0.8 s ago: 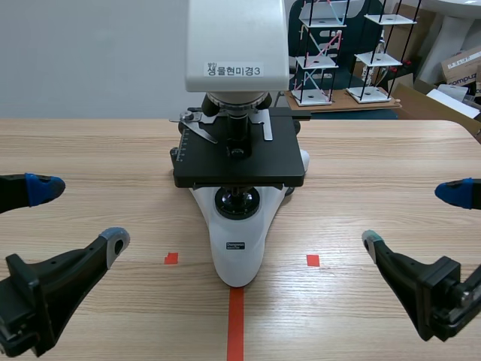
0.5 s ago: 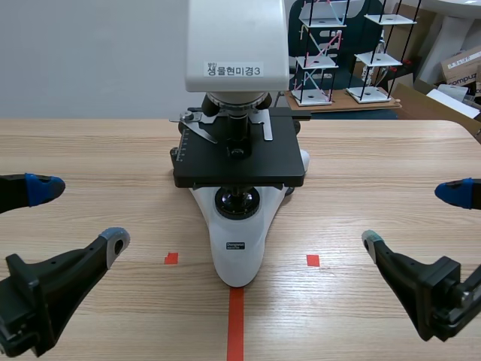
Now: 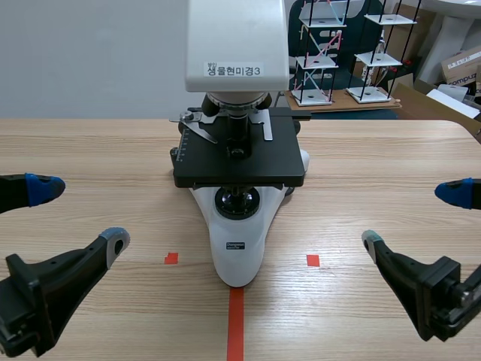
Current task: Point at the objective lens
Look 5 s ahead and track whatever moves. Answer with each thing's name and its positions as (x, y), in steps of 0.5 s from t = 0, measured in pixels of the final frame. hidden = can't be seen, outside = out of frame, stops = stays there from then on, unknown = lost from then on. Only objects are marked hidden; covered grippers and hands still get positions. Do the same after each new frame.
robot's left gripper: (75, 203) (75, 203) (75, 203) (73, 198) (100, 189) (146, 158) (172, 146) (190, 136) (194, 140) stops

